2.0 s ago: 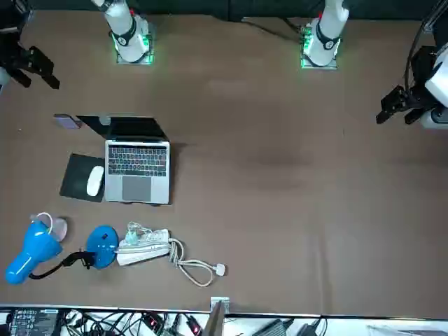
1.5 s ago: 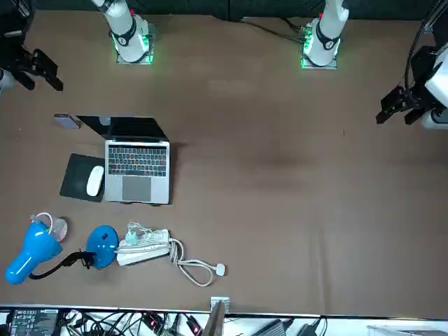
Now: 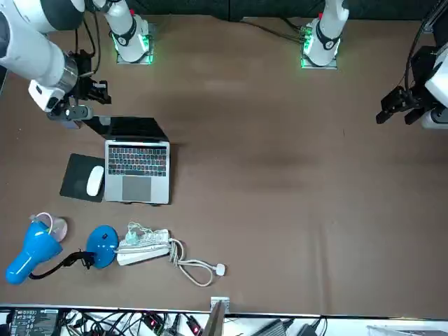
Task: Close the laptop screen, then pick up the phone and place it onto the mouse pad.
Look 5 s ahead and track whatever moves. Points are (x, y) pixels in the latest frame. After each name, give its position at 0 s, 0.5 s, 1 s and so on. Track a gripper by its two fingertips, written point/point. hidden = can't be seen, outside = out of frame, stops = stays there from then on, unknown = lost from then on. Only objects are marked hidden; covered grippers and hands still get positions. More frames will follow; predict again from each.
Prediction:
silver laptop: (133, 160) (133, 160) (136, 166) (137, 172) stops
left gripper: (110, 102)/(104, 103) (115, 114)/(110, 115) (117, 127)/(112, 128) (124, 149)/(119, 150) (129, 163)/(125, 165) (123, 164)/(118, 168) (103, 147)/(93, 157) (82, 130)/(68, 145) (64, 116)/(50, 137) (60, 110)/(50, 133) (59, 104)/(54, 126)

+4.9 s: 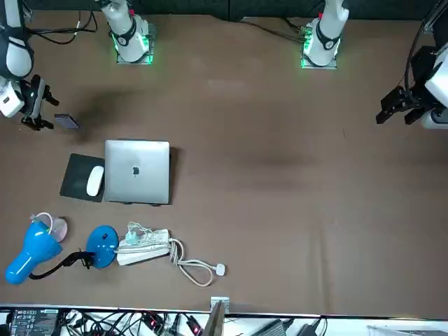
small lavender phone: (67, 121) (67, 121) (65, 127) (61, 137) (57, 146) (61, 166) (65, 180) (68, 184) (70, 186) (71, 185) (71, 181)
left gripper: (58, 104)/(53, 127) (63, 104)/(59, 124) (63, 112)/(59, 129) (59, 125)/(56, 138) (56, 139)/(53, 147) (61, 159)/(57, 167) (66, 173)/(60, 182) (68, 177)/(63, 184) (70, 180)/(65, 187) (72, 177)/(66, 185) (74, 166)/(67, 183)

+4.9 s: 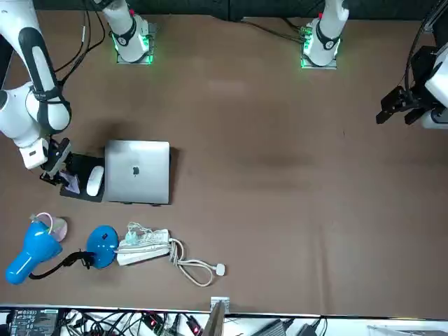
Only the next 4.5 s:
small lavender phone: (70, 182) (74, 179) (77, 176) stops
left gripper: (74, 168)/(68, 184) (75, 159)/(64, 179) (73, 152)/(59, 174) (66, 152)/(50, 173) (56, 152)/(37, 170) (50, 145)/(25, 161) (57, 136)/(30, 145) (58, 120)/(30, 124) (63, 94)/(35, 96) (71, 87)/(43, 88)

